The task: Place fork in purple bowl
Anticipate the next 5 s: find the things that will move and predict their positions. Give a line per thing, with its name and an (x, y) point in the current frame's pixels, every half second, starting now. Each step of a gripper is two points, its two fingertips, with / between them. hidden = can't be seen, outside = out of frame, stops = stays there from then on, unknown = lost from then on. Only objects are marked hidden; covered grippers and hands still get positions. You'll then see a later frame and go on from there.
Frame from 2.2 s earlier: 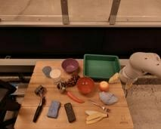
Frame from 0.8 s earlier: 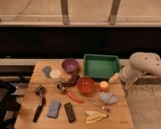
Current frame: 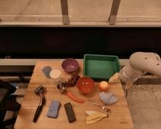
metal fork: (100, 106) (100, 106) (100, 106) (100, 106) (100, 106) (100, 106) (100, 106) (100, 106) (100, 106) (98, 109) (97, 110)
grey-blue cloth: (108, 98) (108, 98) (108, 98) (108, 98) (108, 98) (108, 98) (108, 98) (108, 98) (108, 99) (106, 102) (105, 103)
robot's right gripper: (111, 81)/(128, 87) (102, 84)/(117, 86) (90, 94)/(104, 90) (89, 95)/(103, 91) (85, 100)/(98, 96) (88, 103)/(101, 99) (91, 105)/(104, 101) (92, 107)/(105, 103) (91, 108)/(104, 105) (96, 107)/(100, 106) (97, 107)/(98, 107)

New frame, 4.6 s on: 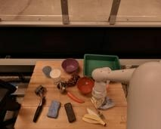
metal fork: (98, 110) (97, 109) (97, 106) (99, 95) (102, 80) (100, 63) (96, 56) (95, 54) (93, 54) (87, 52) (81, 55)
robot's right gripper: (97, 107)/(99, 106) (97, 107)/(98, 107) (97, 105)/(98, 105) (100, 95)/(101, 94) (104, 79)/(105, 79) (102, 62)/(103, 62) (97, 54)/(98, 54) (97, 54)/(98, 54) (94, 53)/(95, 53) (89, 51)/(89, 51) (82, 54)/(83, 54)

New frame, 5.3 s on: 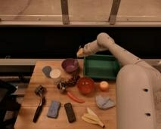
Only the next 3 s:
metal fork: (77, 56) (74, 59) (74, 60) (73, 60) (72, 60) (73, 62) (73, 63)
robot's right gripper: (80, 55)/(81, 55) (77, 58)/(77, 59) (74, 58)/(74, 58) (73, 58)/(74, 59) (71, 58)/(77, 60) stops

